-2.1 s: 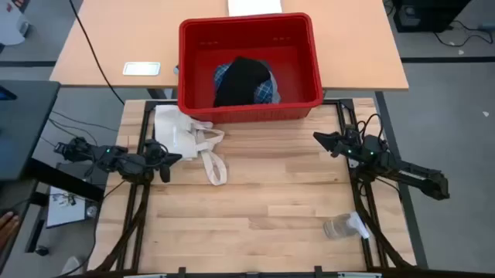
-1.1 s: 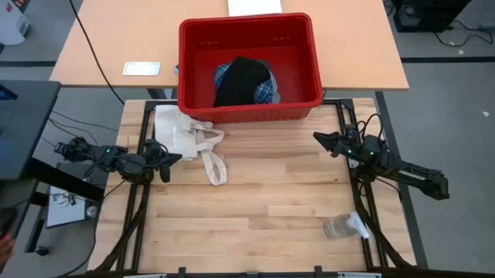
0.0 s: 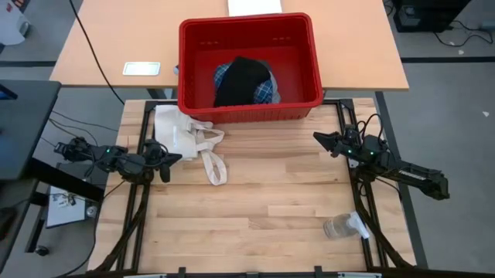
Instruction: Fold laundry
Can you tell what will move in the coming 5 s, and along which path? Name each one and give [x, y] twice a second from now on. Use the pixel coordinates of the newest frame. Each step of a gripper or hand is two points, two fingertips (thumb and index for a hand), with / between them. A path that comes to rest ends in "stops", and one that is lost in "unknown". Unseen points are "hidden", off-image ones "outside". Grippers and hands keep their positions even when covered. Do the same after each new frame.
robot's left gripper: [182, 156]/[182, 156] [173, 130]/[173, 130] [173, 129]/[173, 129] [171, 127]/[171, 127] [168, 124]/[168, 124] [170, 126]/[170, 126] [182, 128]/[182, 128] [200, 113]/[200, 113] [226, 92]/[226, 92] [240, 74]/[243, 75] [244, 78]/[253, 87]
robot's right gripper: [313, 134]/[313, 133] [313, 134]/[313, 133] [314, 133]/[314, 131] [329, 118]/[326, 118] [337, 114]/[332, 114] [347, 99]/[342, 100] [318, 72]/[317, 73] [287, 61]/[290, 60] [287, 62]/[291, 59] [284, 71]/[287, 68] [290, 65]/[295, 62]

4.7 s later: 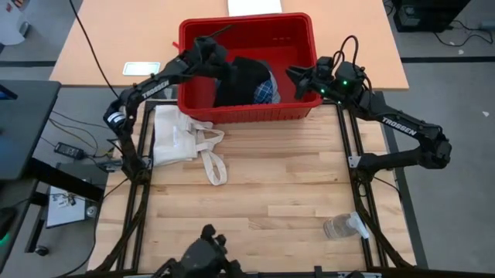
hand on the left: outside [234, 272]/[223, 263] [239, 271]/[228, 261] [241, 270]/[230, 259] outside [235, 272]/[224, 263] [233, 272]/[220, 262] [235, 262]/[222, 252] [236, 262]/[224, 253] [229, 263]/[217, 255] [222, 265]/[210, 256]
robot's left gripper: [239, 72]/[244, 75] [249, 82]/[258, 92] [249, 79]/[260, 88] [248, 84]/[260, 88] [248, 76]/[260, 81] [248, 74]/[261, 79] [239, 77]/[254, 87] [239, 82]/[253, 91] [242, 81]/[244, 83] [242, 82]/[244, 83] [241, 71]/[242, 72]
robot's right gripper: [285, 70]/[290, 67] [292, 62]/[297, 60] [286, 72]/[289, 69] [282, 84]/[283, 79] [283, 81]/[284, 77] [284, 80]/[285, 75] [284, 80]/[285, 76] [283, 83]/[284, 79] [283, 83]/[284, 79] [289, 79]/[290, 74] [292, 78]/[294, 73]

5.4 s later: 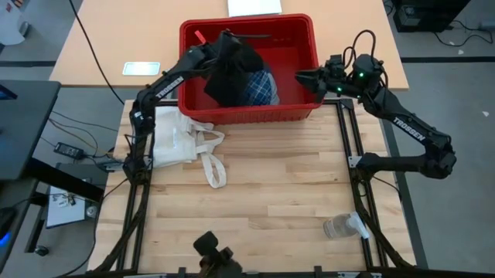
black folded garment: [233, 74] [228, 106] [216, 174] [209, 199] [203, 212] [200, 219] stops
robot's left gripper: [235, 66]/[236, 68] [230, 99]/[231, 102] [220, 174]/[220, 177] [191, 212]/[190, 215] [205, 218]/[202, 227] [200, 219]/[194, 238] [224, 170]/[225, 184] [231, 99]/[238, 100] [228, 90]/[235, 88] [230, 86]/[236, 86] [227, 92]/[234, 92]
robot's right gripper: [295, 76]/[297, 72] [308, 69]/[311, 65] [310, 69]/[313, 66] [311, 69]/[315, 67] [311, 69]/[315, 68] [311, 70]/[315, 68] [309, 72]/[313, 71] [306, 76]/[309, 73] [293, 76]/[296, 73] [271, 73]/[275, 70] [255, 68]/[261, 64]

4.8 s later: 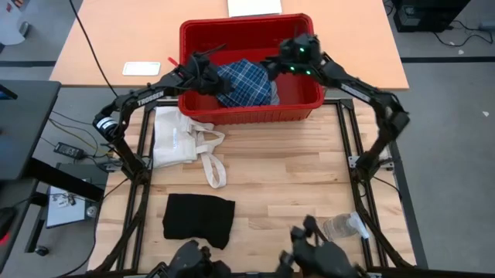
blue plaid shorts: [243, 84] [243, 84] [239, 86] [240, 86] [241, 86] [250, 75] [250, 69] [237, 108] [218, 165] [204, 201] [187, 217]
hand on the right: [292, 272]/[302, 252] [278, 256]/[289, 238] [274, 269]/[282, 250] [273, 266]/[281, 249] [277, 262]/[284, 247] [284, 257]/[290, 242] outside outside outside outside outside
robot's left gripper: [227, 90]/[234, 90] [224, 92]/[232, 91] [221, 89]/[228, 89] [222, 90]/[229, 90] [223, 86]/[230, 85] [217, 50]/[221, 49] [205, 31]/[210, 36] [188, 58]/[193, 65] [172, 69]/[176, 75] [169, 74]/[172, 79] [169, 75]/[173, 80]
robot's right gripper: [260, 62]/[265, 59] [253, 76]/[262, 71] [242, 80]/[247, 77] [248, 87]/[255, 83] [251, 92]/[253, 91] [254, 69]/[255, 68] [256, 61]/[256, 60] [246, 98]/[245, 98] [223, 154]/[223, 154] [214, 201]/[214, 200] [193, 208]/[192, 207]

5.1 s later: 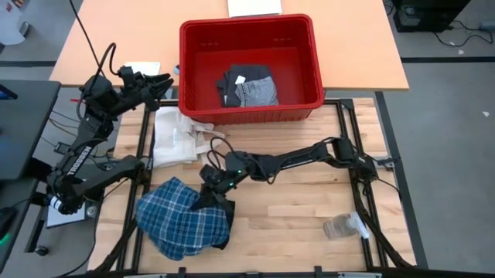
blue plaid shorts: [183, 219] [199, 217] stops
hand on the left: outside outside outside outside outside outside outside [239, 257]/[229, 238] [244, 251]/[235, 233] [243, 259]/[237, 239] [244, 263]/[240, 243]
robot's left gripper: [169, 75]/[172, 80] [171, 78]/[174, 84] [172, 79]/[174, 84] [186, 85]/[188, 86] [212, 75]/[215, 77] [232, 72]/[235, 75] [242, 70]/[246, 72] [254, 64]/[258, 64] [252, 74]/[258, 76] [252, 90]/[257, 93] [253, 91]/[258, 96]
robot's right gripper: [190, 207]/[190, 206] [216, 212]/[218, 207] [223, 208]/[227, 198] [232, 160]/[236, 149] [237, 118]/[244, 107] [245, 93]/[254, 86] [261, 73]/[268, 68] [272, 67]/[278, 62] [277, 69]/[282, 64] stops

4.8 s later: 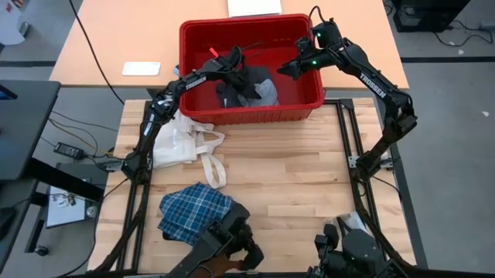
light grey folded garment: [258, 94] [258, 94] [258, 95] [257, 97] [255, 98] [252, 91] [255, 79] [256, 69] [241, 87] [224, 144] [195, 190]
hand on the left: [244, 264]/[239, 244] [244, 261]/[241, 241] [248, 256]/[242, 237] [249, 257]/[243, 239] [244, 261]/[240, 244] [238, 252]/[233, 238] [234, 244]/[228, 231] [217, 255]/[210, 239] outside outside outside
robot's left gripper: [255, 94]/[259, 97] [256, 85]/[258, 91] [258, 78]/[262, 85] [256, 93]/[259, 98] [257, 102]/[259, 105] [253, 89]/[254, 89] [256, 64]/[256, 64] [255, 56]/[255, 56] [235, 63]/[235, 63] [225, 134]/[225, 134] [200, 179]/[200, 180]
robot's right gripper: [277, 71]/[282, 67] [277, 71]/[282, 67] [276, 72]/[281, 67] [272, 76]/[277, 71] [272, 74]/[277, 69] [278, 68]/[283, 64] [283, 62]/[288, 57] [298, 52]/[304, 48] [314, 43]/[320, 39] [310, 42]/[314, 38] [304, 45]/[308, 41]

